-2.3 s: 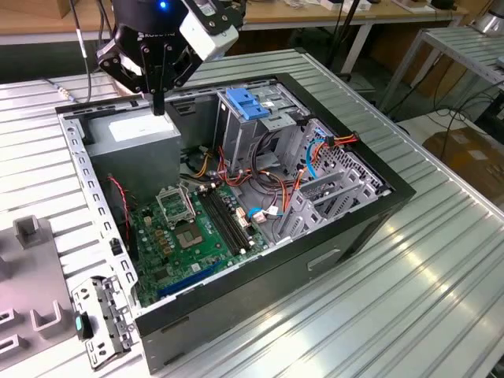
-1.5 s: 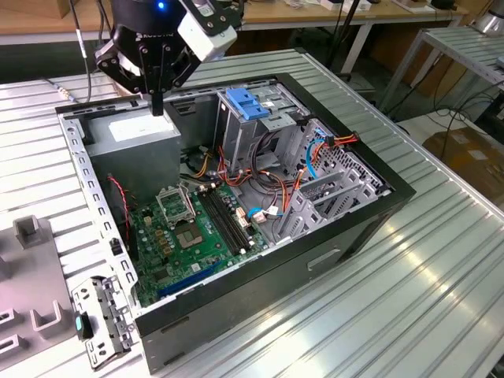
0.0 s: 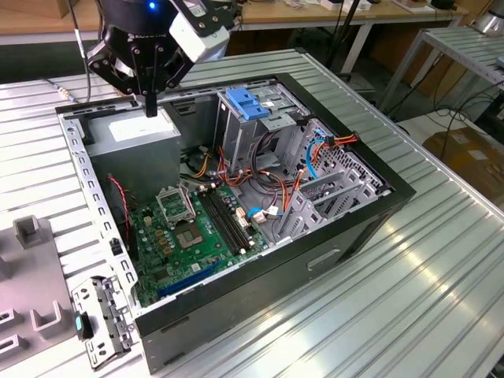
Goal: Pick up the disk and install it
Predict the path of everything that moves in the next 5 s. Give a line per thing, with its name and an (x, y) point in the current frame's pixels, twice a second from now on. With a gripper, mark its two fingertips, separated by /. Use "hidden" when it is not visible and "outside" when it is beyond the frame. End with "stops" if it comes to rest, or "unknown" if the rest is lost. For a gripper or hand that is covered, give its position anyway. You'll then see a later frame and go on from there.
gripper: (152, 114)/(152, 114) (144, 116)/(144, 116) (141, 116)/(140, 116) (140, 116)/(140, 116) (136, 117)/(136, 117) (130, 117)/(130, 118) (125, 118)/(125, 118) (120, 119)/(120, 119) (116, 119)/(116, 120) (112, 120)/(112, 120) (109, 121)/(108, 121)

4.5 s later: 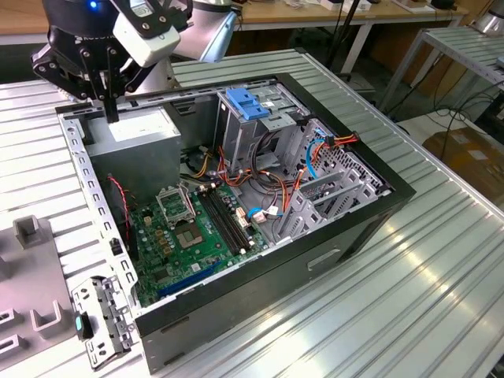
gripper: (112, 120)/(112, 120) (109, 121)/(108, 121) (105, 121)/(104, 121) (100, 122)/(100, 122) (95, 123)/(95, 123) (89, 124)/(89, 124) (83, 125)/(82, 125) (75, 126)/(75, 126) (68, 127)/(68, 127) (60, 127)/(59, 127) (48, 128)/(47, 128)

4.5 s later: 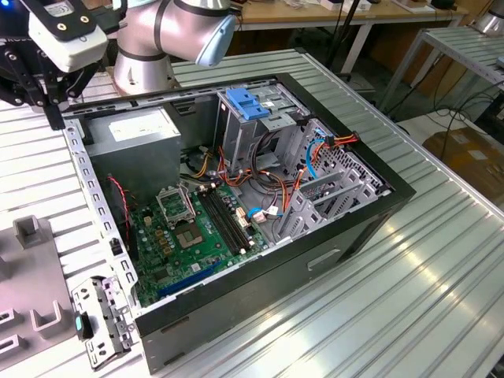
gripper: (60, 127)/(59, 127) (48, 128)/(47, 128) (34, 129)/(34, 129) (21, 130)/(20, 130) (7, 132)/(6, 132) outside outside outside outside outside outside

